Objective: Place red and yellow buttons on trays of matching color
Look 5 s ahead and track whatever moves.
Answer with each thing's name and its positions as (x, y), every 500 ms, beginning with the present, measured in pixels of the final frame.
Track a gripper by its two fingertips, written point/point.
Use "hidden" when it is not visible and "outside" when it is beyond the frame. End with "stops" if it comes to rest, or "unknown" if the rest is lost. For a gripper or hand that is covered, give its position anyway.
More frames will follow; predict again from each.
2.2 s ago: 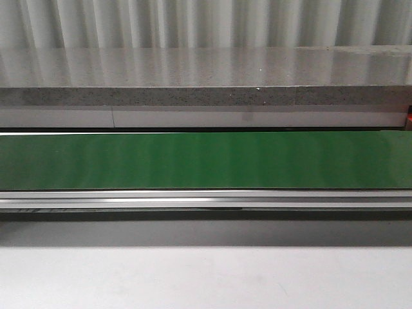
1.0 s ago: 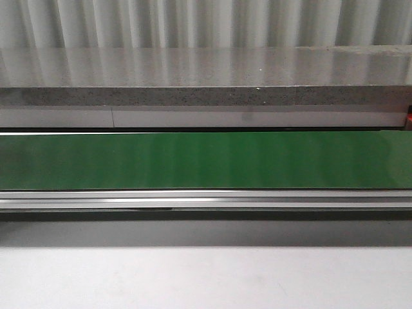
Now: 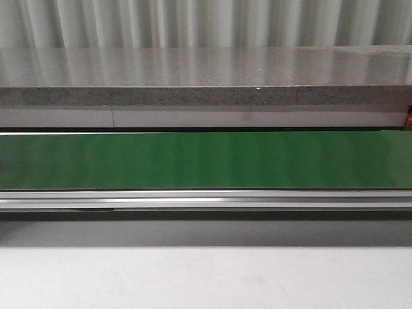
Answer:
yellow mushroom push button: hidden hidden (18, 139) (46, 139) (75, 138) (103, 138) (131, 138) (160, 137) (185, 137) (212, 137) (240, 136)
red mushroom push button: hidden hidden hidden hidden hidden hidden hidden hidden hidden (1, 131) (18, 128)

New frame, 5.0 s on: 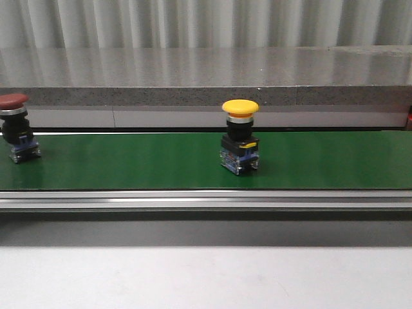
yellow mushroom push button: (240, 136) (268, 136) (297, 136) (326, 136) (350, 131) (372, 122) hidden hidden hidden hidden hidden
red mushroom push button: (18, 128) (42, 128) (68, 128) (93, 128) (119, 127) (144, 127) (169, 127) (194, 126) (219, 126) (243, 126) (268, 126)
robot's right gripper: outside outside outside outside (345, 109)/(383, 103) (357, 111)/(380, 107) outside outside outside outside outside

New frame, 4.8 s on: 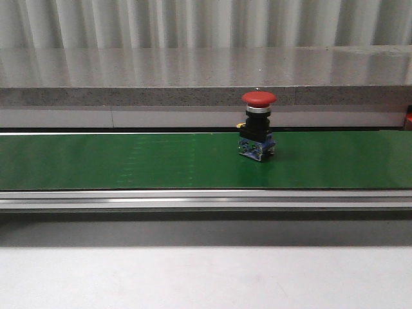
red mushroom push button: (257, 126) (283, 126) (310, 126) (334, 126) (360, 124) hidden hidden hidden hidden hidden hidden
robot's right gripper: outside outside outside (377, 86)/(404, 88) (356, 108)/(371, 106) (399, 75)/outside outside outside outside outside outside

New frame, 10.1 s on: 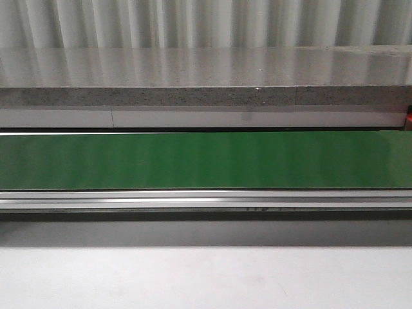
yellow mushroom push button: hidden hidden hidden hidden hidden hidden hidden (17, 142) (39, 142) (68, 142) (93, 141)

